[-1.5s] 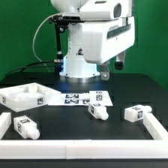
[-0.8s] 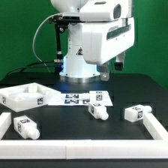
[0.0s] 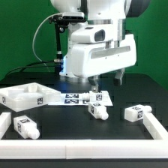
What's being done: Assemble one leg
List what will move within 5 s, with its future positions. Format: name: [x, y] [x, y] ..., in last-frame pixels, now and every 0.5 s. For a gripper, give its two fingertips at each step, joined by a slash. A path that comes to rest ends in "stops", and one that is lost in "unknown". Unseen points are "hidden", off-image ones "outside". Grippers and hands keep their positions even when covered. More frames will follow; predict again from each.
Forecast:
white table leg with tags: [98, 111] [98, 111] [98, 111] [98, 111] [109, 105] [125, 97] [129, 98] [127, 100] stops
gripper: [100, 90]/[115, 84] [90, 100]/[109, 95] [84, 108]/[104, 104] [90, 113]/[102, 110] [106, 104]/[115, 103] [118, 98]/[127, 97] [128, 96]/[136, 94] [123, 102]/[130, 101] [118, 90]/[136, 88] [118, 94]/[138, 91] [123, 91]/[147, 90]

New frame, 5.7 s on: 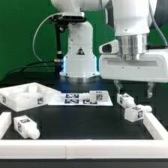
white table leg with tags: [137, 113] [137, 113] [143, 108] [148, 102] [152, 101] [152, 102] [150, 105] [149, 106] stops
gripper: [125, 94]/[147, 96] [129, 103]/[149, 107] [131, 109]/[151, 114] [142, 105]/[152, 107] [150, 97]/[160, 98] [148, 102]/[157, 103] [145, 103]/[158, 104] [127, 80]/[149, 79] [116, 77]/[138, 76] [91, 71]/[113, 68] [84, 71]/[106, 68]

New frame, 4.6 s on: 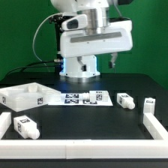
white square tabletop with corner sockets: [27, 97] [27, 97] [27, 97] [27, 97] [27, 97] [27, 97] [27, 97] [27, 97] [31, 96] [39, 95] [51, 99]
gripper: [85, 70]/[107, 68] [84, 71]/[106, 68] [55, 75]/[75, 71] [47, 77]/[67, 73] [29, 78]/[48, 74] [7, 87]/[26, 82] outside/[14, 87] outside/[13, 98] [4, 103]/[12, 101] [10, 100]/[12, 100] [28, 103]/[30, 103]

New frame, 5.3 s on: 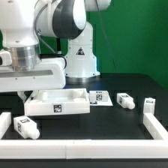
white square tabletop with corner sockets: [58, 102] [80, 107] [86, 114] [100, 119] [111, 125] [116, 128] [118, 128] [120, 128] stops
gripper: [29, 104]/[31, 104] [50, 107]/[52, 107] [55, 113]/[57, 113] [70, 120]/[73, 120] [70, 122]/[73, 122] [84, 133]/[86, 133] [84, 132]/[86, 133] [91, 98]/[117, 99] [102, 95]/[129, 97] [116, 89]/[142, 92] [134, 87]/[158, 91]

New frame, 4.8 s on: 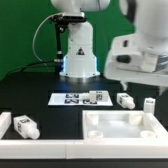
white table leg with tags: [149, 106] [149, 106] [149, 106] [149, 106] [149, 106] [149, 106] [149, 106] [151, 105] [140, 95] [129, 85] [131, 87]
gripper: [132, 89]/[157, 92] [134, 90]/[159, 94] [137, 95]/[162, 98] [140, 97]/[164, 101] [141, 97]/[164, 101] [138, 103]/[161, 108] [143, 103]/[165, 109] [148, 104]/[157, 107] [136, 80]/[146, 81] [126, 82]/[137, 82] [123, 80]/[136, 80]

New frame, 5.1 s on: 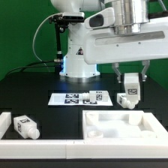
white table leg with tags: [132, 88] [159, 89] [159, 93] [157, 98] [155, 106] [152, 113] [151, 120] stops
gripper: [126, 81]/[139, 80] [150, 78]/[164, 77] [151, 81]/[166, 80] [153, 86]/[166, 85] [146, 93]/[160, 92] [145, 101]/[158, 101] [145, 108]/[158, 107] [144, 108]/[159, 108] [135, 111]/[166, 110] [134, 108]/[166, 108] [143, 108]/[157, 109]

